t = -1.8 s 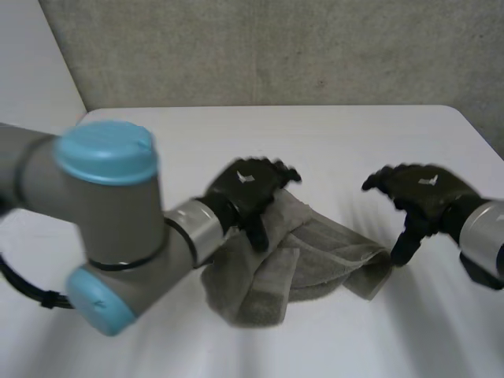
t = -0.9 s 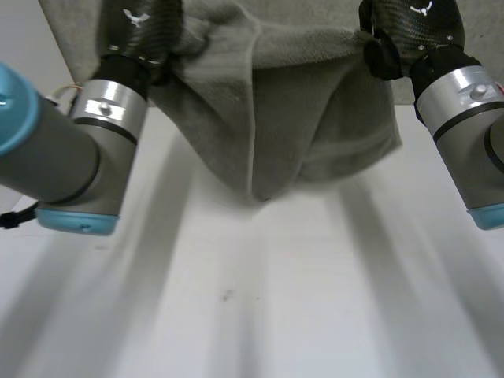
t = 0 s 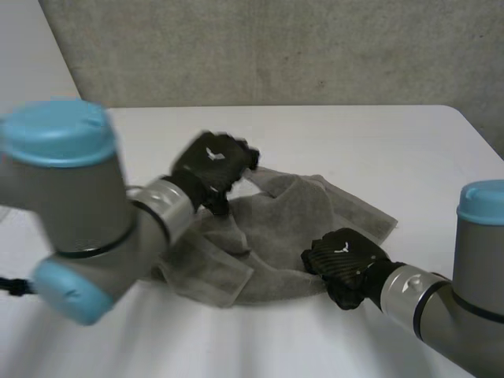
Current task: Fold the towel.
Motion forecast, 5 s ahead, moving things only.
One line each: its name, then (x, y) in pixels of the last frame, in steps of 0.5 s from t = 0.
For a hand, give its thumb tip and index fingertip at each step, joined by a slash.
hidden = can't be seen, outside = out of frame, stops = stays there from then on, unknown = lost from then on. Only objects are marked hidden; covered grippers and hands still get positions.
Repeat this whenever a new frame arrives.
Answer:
gray towel: (268, 237) (272, 233) (272, 98) (267, 196) (245, 195) (225, 189) (218, 195) (218, 178) (248, 207) (251, 123) (248, 99)
left robot hand: (223, 212)/(255, 163) (235, 228)/(249, 212) (176, 67)/(186, 51) (178, 192)/(189, 173) (169, 141)/(182, 124) (142, 97)/(157, 80) (133, 94)/(146, 78) (118, 88)/(129, 72) (130, 151)/(141, 135) (121, 82)/(132, 72) (119, 73)/(136, 51)
right robot hand: (327, 283)/(307, 267) (332, 262)/(315, 246) (340, 67)/(325, 38) (326, 232)/(304, 183) (324, 270)/(300, 217) (314, 267)/(294, 219) (310, 279)/(289, 227) (324, 210)/(311, 180) (363, 199)/(345, 182) (390, 89)/(373, 80) (378, 83)/(365, 73)

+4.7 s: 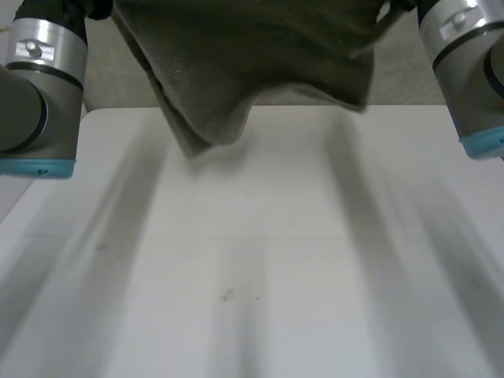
gray towel: (239, 49) (254, 133) (269, 217) (269, 217) (269, 217) (268, 217) (274, 220) (285, 227) (291, 213) (277, 122) (276, 193)
left robot hand: (107, 6)/(117, 0) (127, 118)/(149, 85) (147, 230)/(181, 171) (193, 245)/(215, 222) (205, 252)/(221, 245) (195, 245)/(209, 237) (178, 224)/(191, 213) (156, 192)/(167, 179) (135, 156)/(145, 141) (117, 103)/(126, 88) (120, 168)/(129, 154)
right robot hand: (394, 5)/(381, 0) (368, 135)/(354, 122) (342, 265)/(327, 243) (345, 268)/(327, 246) (346, 269)/(327, 247) (346, 269)/(327, 247) (361, 249)/(342, 230) (386, 217)/(368, 200) (402, 185)/(384, 171) (378, 158)/(359, 143) (373, 236)/(359, 209)

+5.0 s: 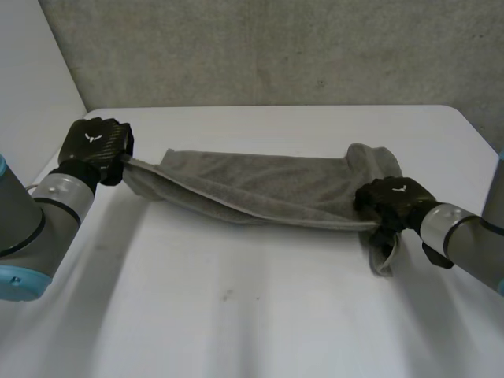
gray towel: (276, 193) (272, 196) (265, 195) (277, 203) (272, 235) (261, 83) (253, 191) (264, 195) (274, 215) (278, 223) (275, 218)
left robot hand: (120, 168)/(129, 154) (88, 153)/(98, 141) (91, 162)/(102, 150) (74, 164)/(83, 150) (110, 205)/(119, 192) (75, 28)/(80, 8) (109, 188)/(119, 176) (100, 187)/(109, 174) (86, 203)/(97, 189) (95, 203)/(106, 187) (127, 194)/(138, 161)
right robot hand: (373, 236)/(359, 209) (376, 258)/(371, 220) (393, 232)/(387, 213) (462, 190)/(445, 171) (407, 206)/(391, 191) (453, 16)/(442, 0) (377, 223)/(361, 207) (395, 240)/(390, 217) (447, 236)/(434, 215) (447, 211)/(431, 192) (401, 177)/(386, 144)

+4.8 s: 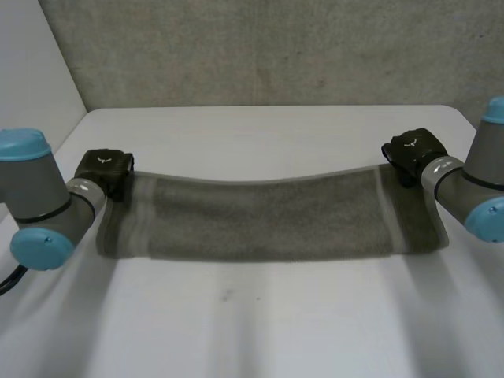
gray towel: (276, 218) (273, 218) (273, 218) (306, 222) (339, 226) (321, 232) (302, 235) (283, 240) (272, 244) stops
left robot hand: (123, 187)/(131, 171) (132, 205)/(148, 146) (128, 214)/(143, 144) (127, 216)/(141, 144) (124, 213)/(139, 139) (149, 199)/(166, 123) (233, 221)/(255, 151) (192, 214)/(207, 138) (196, 220)/(210, 143) (236, 250)/(251, 180) (230, 270)/(242, 203)
right robot hand: (402, 178)/(388, 160) (401, 175)/(383, 121) (417, 235)/(401, 197) (466, 234)/(453, 207) (426, 184)/(411, 157) (324, 214)/(295, 166) (365, 265)/(335, 208) (273, 275)/(249, 247) (261, 264)/(239, 231) (322, 249)/(298, 186) (317, 262)/(291, 206)

